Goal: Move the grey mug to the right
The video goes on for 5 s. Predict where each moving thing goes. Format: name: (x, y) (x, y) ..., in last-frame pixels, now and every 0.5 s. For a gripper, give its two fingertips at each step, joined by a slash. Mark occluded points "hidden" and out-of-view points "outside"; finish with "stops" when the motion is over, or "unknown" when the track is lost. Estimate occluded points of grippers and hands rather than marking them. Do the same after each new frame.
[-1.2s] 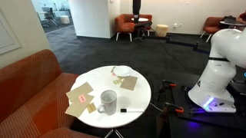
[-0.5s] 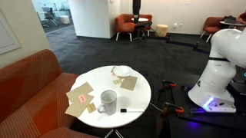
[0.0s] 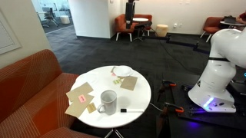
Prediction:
grey mug: (108, 102) (108, 102) (108, 102) (108, 102) (108, 102) (108, 102) (108, 102) (108, 102) (108, 102) (105, 100) (102, 96)
gripper: (129, 25)/(128, 28) (123, 40)/(121, 46) (121, 54)/(117, 61) (119, 67)/(114, 76) (115, 77)/(111, 87) (112, 83)/(107, 93) (111, 85)/(106, 96) (112, 90)/(109, 98) (111, 95)/(110, 97) (110, 95)/(109, 96) (106, 90)/(105, 91)

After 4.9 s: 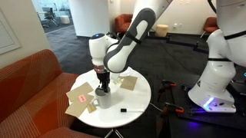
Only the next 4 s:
grey mug: (103, 97) (100, 91) (99, 86) (99, 82) stops
gripper: (106, 91)/(106, 92) (104, 84)/(103, 85) (103, 79)/(103, 80) (104, 77)/(103, 79) (107, 75)/(102, 80) (104, 66)/(97, 73) (103, 57)/(96, 62) (111, 48)/(107, 52) (118, 45)/(116, 49)

